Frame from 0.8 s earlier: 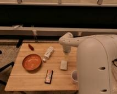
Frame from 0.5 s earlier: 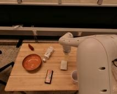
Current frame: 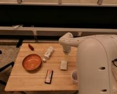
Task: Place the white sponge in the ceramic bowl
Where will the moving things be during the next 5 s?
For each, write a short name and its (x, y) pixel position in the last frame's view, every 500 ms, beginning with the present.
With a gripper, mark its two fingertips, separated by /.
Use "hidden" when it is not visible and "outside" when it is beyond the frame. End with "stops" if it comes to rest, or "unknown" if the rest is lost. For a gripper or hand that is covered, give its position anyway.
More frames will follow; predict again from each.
robot's right gripper: (66, 60)/(68, 51) (66, 60)/(68, 51) (66, 60)/(68, 51) (66, 60)/(68, 51) (66, 60)/(68, 51) (64, 64)/(66, 54) (63, 68)/(65, 58) (63, 69)/(65, 59) (62, 69)/(65, 59) (63, 68)/(64, 62) (64, 64)/(64, 63)

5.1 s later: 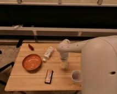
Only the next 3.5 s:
white sponge: (65, 64) (59, 59) (50, 58) (40, 61) (34, 62) (33, 61) (34, 60) (34, 59)
robot's right gripper: (64, 63)/(64, 63) (59, 59)/(59, 58) (49, 57)/(49, 56) (39, 60)/(39, 60) (32, 62)/(31, 61) (34, 62)/(30, 56) (36, 63)/(30, 54) (36, 63)/(30, 54)

